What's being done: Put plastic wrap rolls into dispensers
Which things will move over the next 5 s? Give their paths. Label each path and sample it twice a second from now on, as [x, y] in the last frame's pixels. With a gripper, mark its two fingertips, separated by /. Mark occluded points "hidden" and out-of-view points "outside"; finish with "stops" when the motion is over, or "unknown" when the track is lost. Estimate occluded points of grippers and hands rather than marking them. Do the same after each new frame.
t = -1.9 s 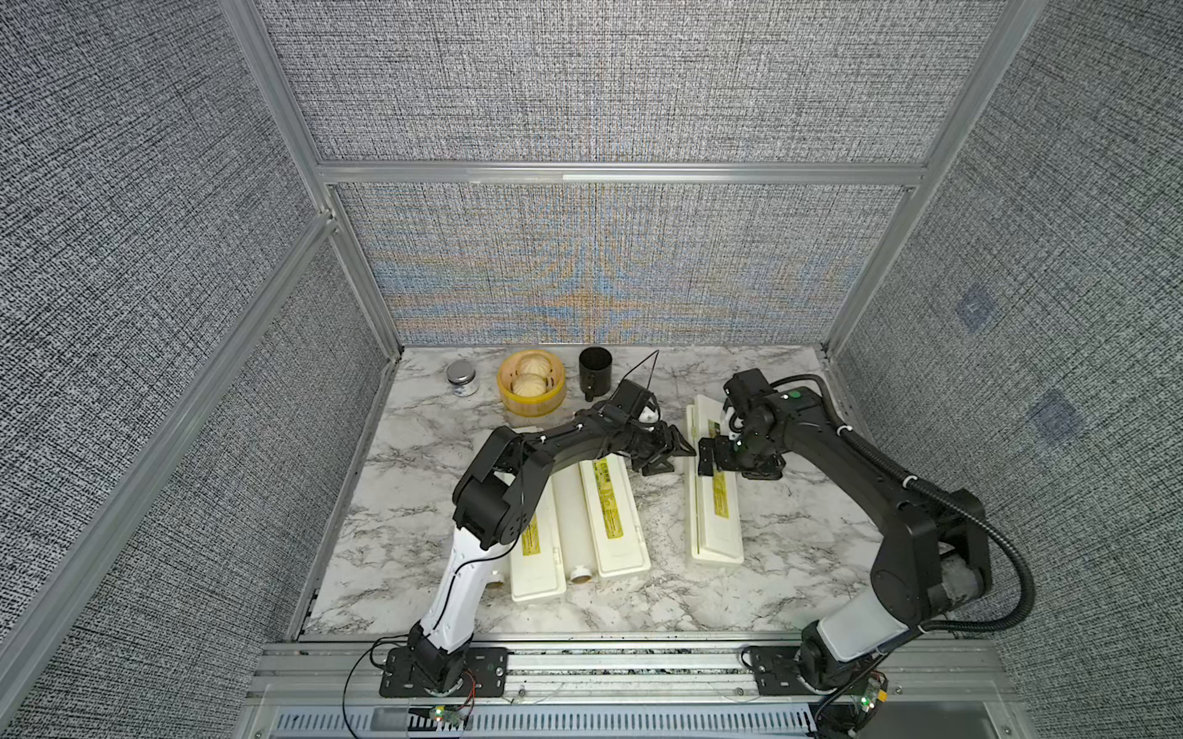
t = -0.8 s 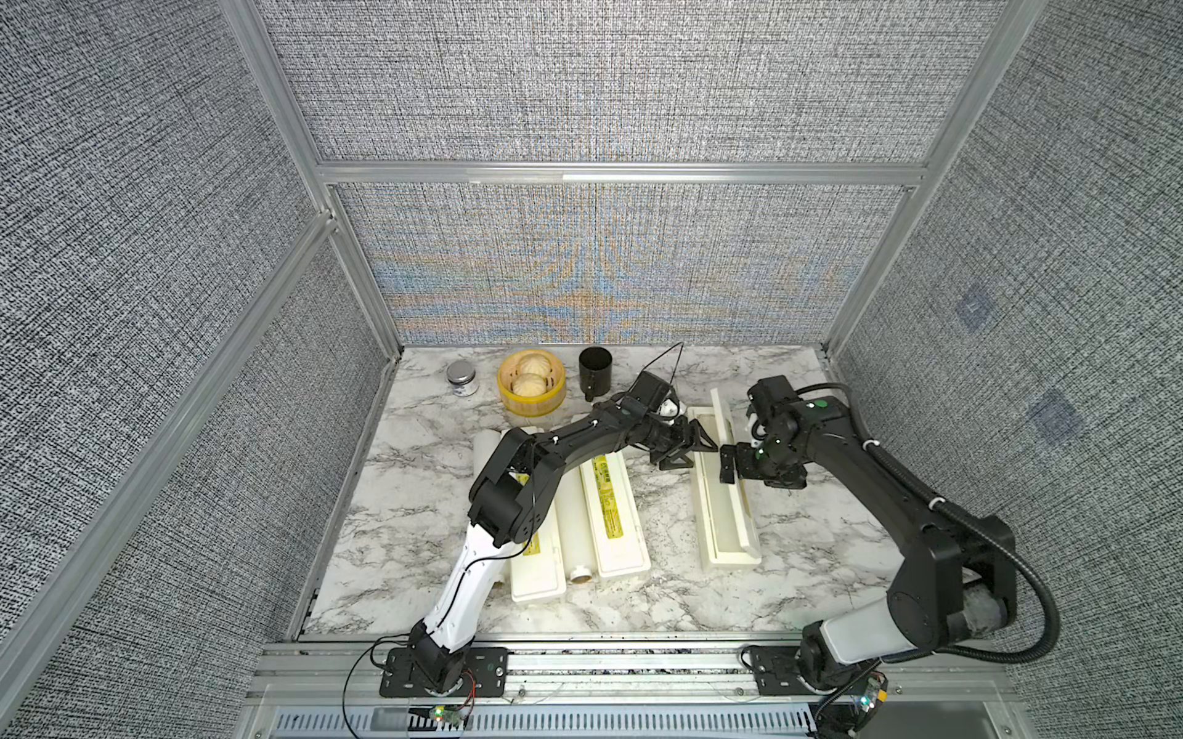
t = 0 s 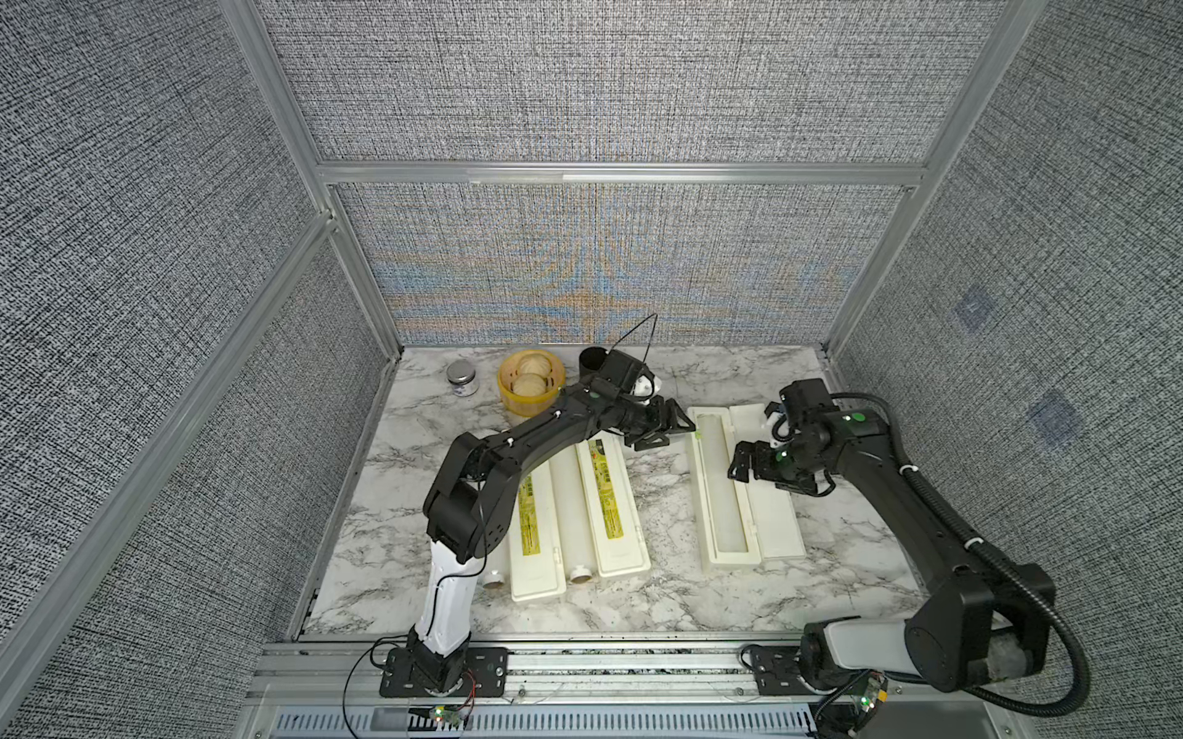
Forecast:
cream dispenser base tray: [610, 493] [610, 493] [610, 493] [610, 493] [627, 499] [641, 478] [656, 456] [650, 450] stops
cream dispenser lid with cutter frame: [610, 491] [610, 491] [610, 491] [610, 491] [627, 499] [655, 477] [684, 454] [676, 448] stops
robot's left gripper: [671, 440]/[695, 427] [595, 451]/[621, 438] [539, 474]/[566, 457] [537, 480]/[562, 462] [542, 474]/[566, 456] [571, 444]/[594, 422] [625, 407]/[633, 383] [628, 401]/[634, 379] [638, 408]/[640, 385] [627, 403]/[630, 379] [627, 402]/[632, 381]
robot's right gripper: [729, 475]/[775, 484] [674, 481]/[715, 481] [596, 484]/[640, 476] [586, 497]/[629, 487] [603, 508]/[644, 497] [632, 480]/[665, 482] [640, 461]/[658, 469] [636, 455]/[649, 466] [631, 447]/[639, 461] stops

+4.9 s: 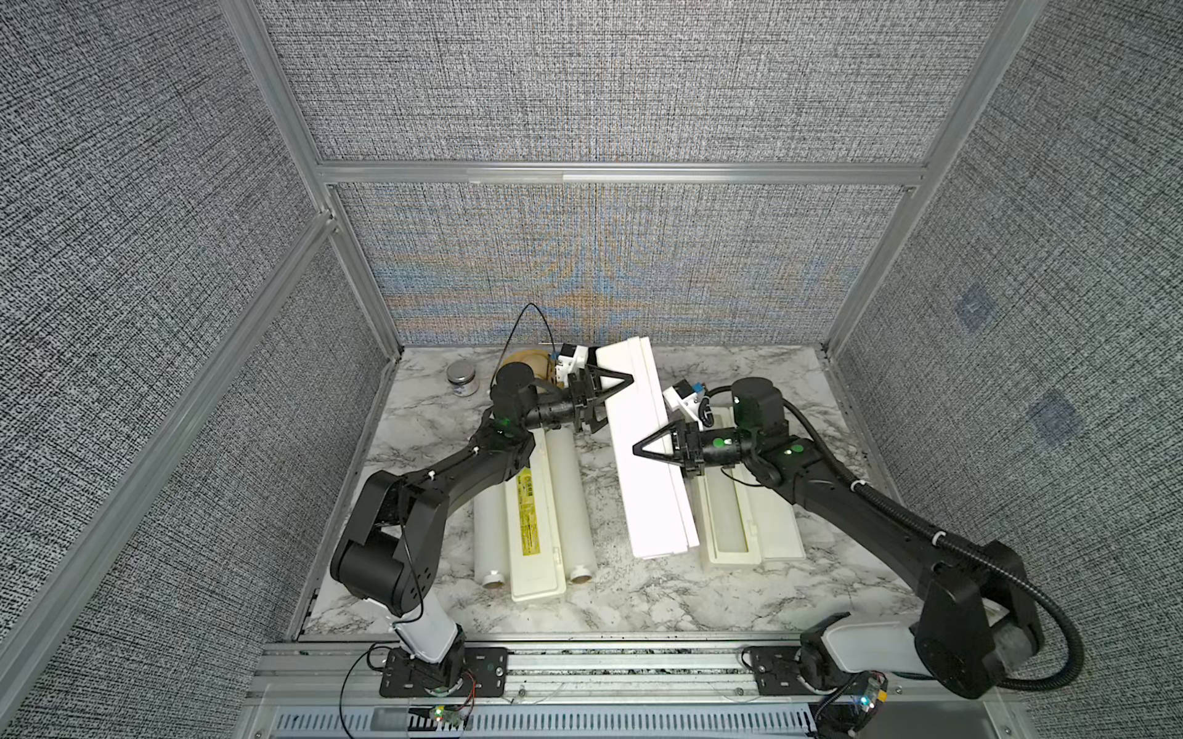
cream dispenser base tray: [645, 445] [647, 443] [647, 453] [647, 462] [647, 467] [645, 467] [644, 467] stops
cream dispenser lid with cutter frame: [669, 443] [671, 442] [675, 450] [680, 459] [682, 464] [679, 465] stops
robot's left gripper: [627, 404]/[632, 379] [628, 402]/[633, 381] [631, 415]/[635, 396] [632, 413]/[636, 395] [629, 423]/[635, 403] [625, 411]/[632, 389] [624, 406]/[631, 387] [626, 412]/[632, 394] [630, 434]/[634, 414] stops
robot's right gripper: [633, 451]/[639, 463] [632, 443]/[641, 458] [635, 423]/[642, 438] [638, 420]/[647, 435] [639, 428]/[646, 441] [636, 433]/[642, 445] [632, 434]/[639, 447] [632, 438]/[642, 451] [633, 436]/[641, 448] [642, 435]/[648, 448] [645, 432]/[649, 446]

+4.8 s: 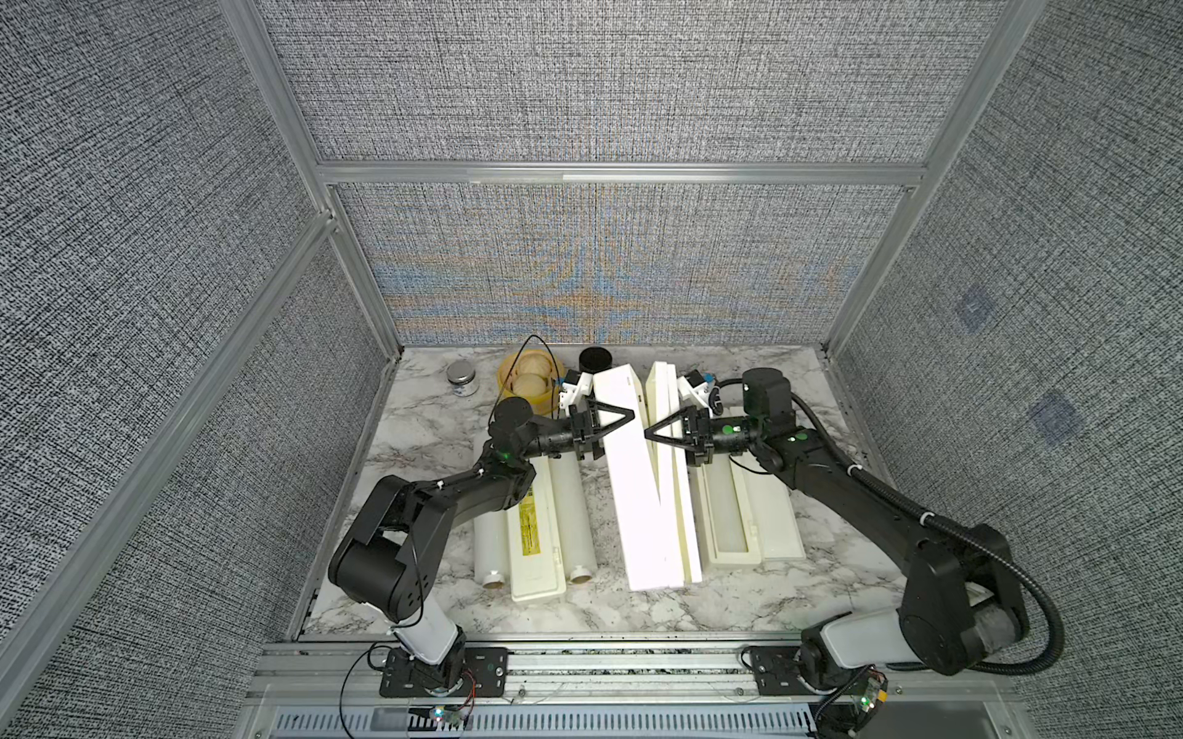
cream dispenser base tray: [638, 475] [636, 473] [634, 473] [634, 479] [631, 483] [625, 486] [621, 489] [613, 492] [605, 490] [609, 484] [623, 470]
cream dispenser lid with cutter frame: [677, 471] [671, 470] [667, 472] [665, 480] [663, 485] [659, 507] [656, 551] stops
robot's left gripper: [630, 431]/[632, 414] [627, 427]/[630, 410] [624, 430]/[631, 413] [622, 438]/[632, 421] [622, 441]/[633, 424] [623, 442]/[633, 425] [613, 447]/[626, 430] [605, 456]/[618, 437] [587, 452]/[603, 433] [580, 458]/[601, 439] [611, 435]/[623, 415]
robot's right gripper: [646, 434]/[651, 448] [636, 433]/[647, 448] [632, 437]/[656, 449] [626, 445]/[656, 454] [628, 447]/[653, 455] [627, 459]/[664, 463] [635, 470]/[668, 471] [638, 469]/[663, 475] [644, 488]/[665, 490] [626, 477]/[647, 480] [601, 469]/[605, 473]

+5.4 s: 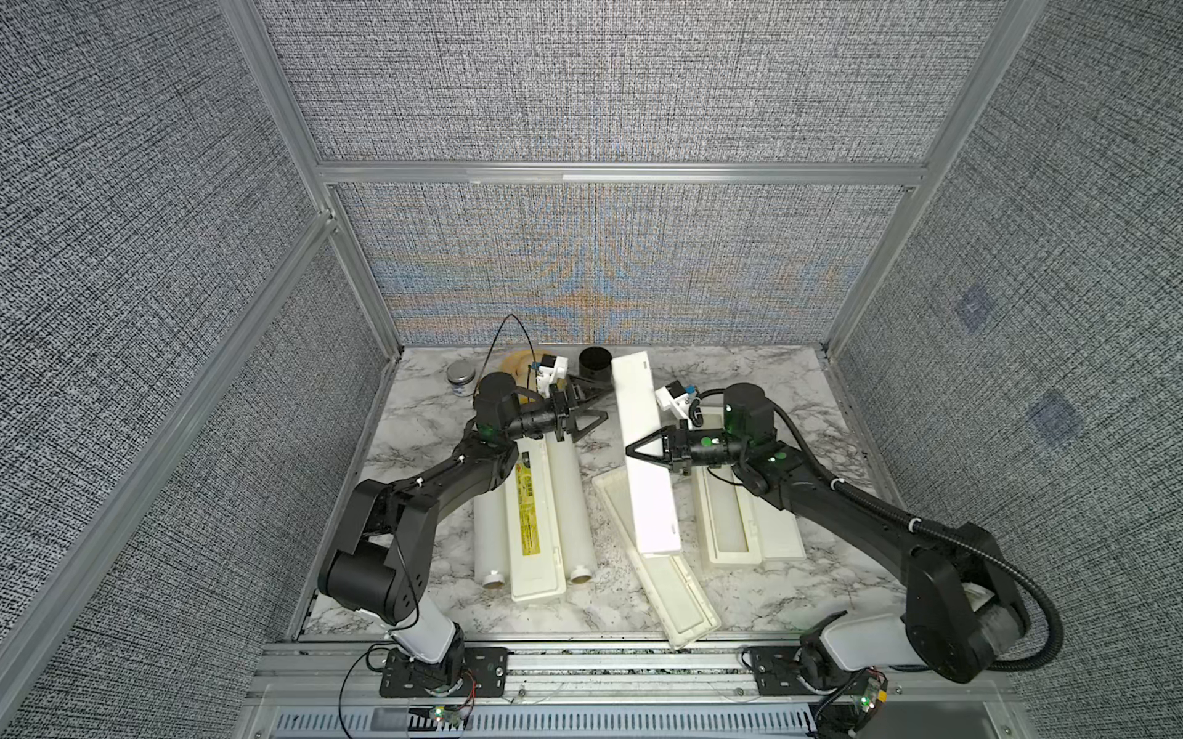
cream dispenser base tray: [647, 453] [655, 439] [660, 438] [664, 447] [671, 462] [678, 475] stops
cream dispenser lid with cutter frame: [656, 554] [656, 554] [656, 554] [655, 555] [649, 556] [643, 558] [643, 558] [643, 557] [642, 549] [639, 518] [638, 504]
robot's left gripper: [608, 414]/[612, 389] [588, 418]/[604, 397] [568, 445]/[594, 425] [566, 449]/[592, 429] [566, 452]/[592, 432] [565, 453]/[591, 433] [556, 455]/[583, 434] [536, 465]/[562, 441] [532, 466]/[557, 440] [532, 468]/[557, 442] [548, 471]/[576, 448]
robot's right gripper: [625, 452]/[625, 452] [627, 443]/[628, 443] [632, 447]/[633, 447] [635, 469]/[636, 469] [650, 480]/[650, 480] [653, 490]/[665, 489] [626, 491]/[645, 486] [597, 528]/[610, 524] [605, 533]/[608, 532] [605, 483]/[606, 483] [606, 469]/[624, 469]

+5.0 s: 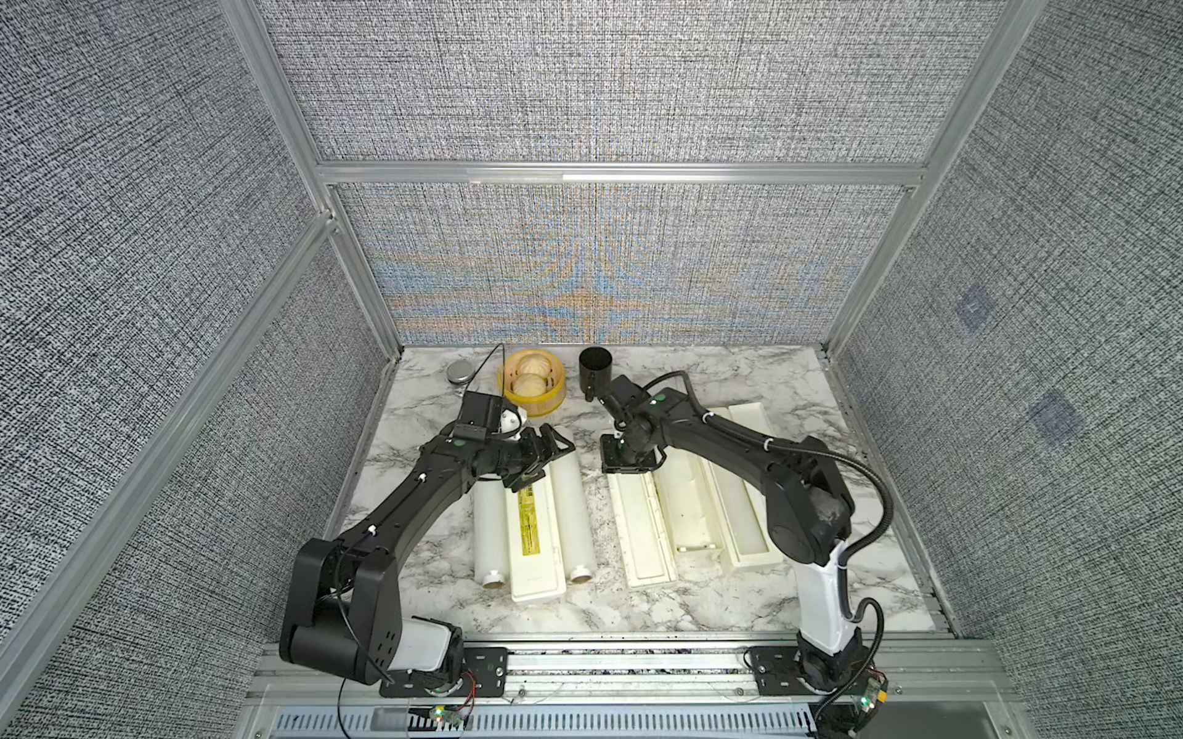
white plastic wrap roll: [571, 503] [571, 503] [577, 503] [577, 503] [603, 466] [640, 470] [676, 474] stops
robot's left gripper: [546, 472]/[573, 448] [559, 487]/[597, 473] [557, 507]/[598, 499] [562, 511]/[591, 507] [590, 471]/[621, 466] [673, 460]/[704, 454] [674, 474]/[704, 467] [667, 485]/[696, 479] [663, 486]/[702, 477] [664, 465]/[703, 454] [599, 479]/[630, 473]
robot's right gripper: [604, 469]/[622, 470] [641, 481]/[660, 483] [662, 482]/[680, 484] [669, 480]/[687, 482] [693, 472]/[712, 476] [731, 487]/[750, 493] [735, 497]/[755, 503] [730, 499]/[749, 505] [728, 494]/[748, 501] [726, 494]/[749, 501] [714, 495]/[737, 501]

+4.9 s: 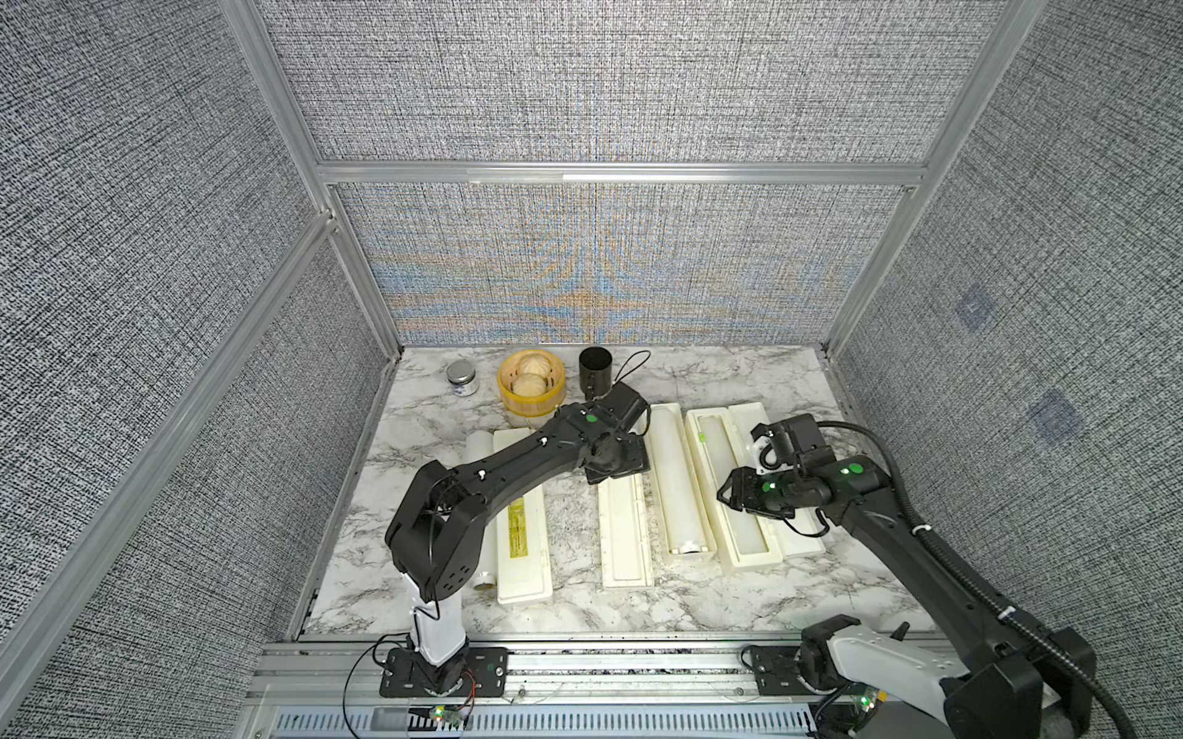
cream dispenser lid with cutter frame: [625, 506] [625, 506] [625, 506] [626, 503] [631, 501] [634, 481] [635, 456] [637, 430] [644, 419] [650, 459] [637, 495]
robot's left gripper: [610, 473]/[644, 464] [579, 502]/[603, 500] [591, 505]/[600, 504] [602, 498]/[604, 497] [606, 501]/[606, 501] [609, 483]/[610, 483] [621, 453]/[621, 452] [630, 431]/[630, 431] [622, 439]/[626, 427] [578, 435]/[587, 422] [564, 460]/[576, 448]
robot's right gripper: [717, 496]/[740, 502] [706, 496]/[728, 502] [701, 496]/[724, 501] [691, 493]/[713, 498] [684, 490]/[704, 495] [665, 482]/[684, 487] [648, 461]/[655, 467] [637, 453]/[637, 456] [637, 447]/[637, 450] [621, 477]/[626, 479] [593, 532]/[601, 533]

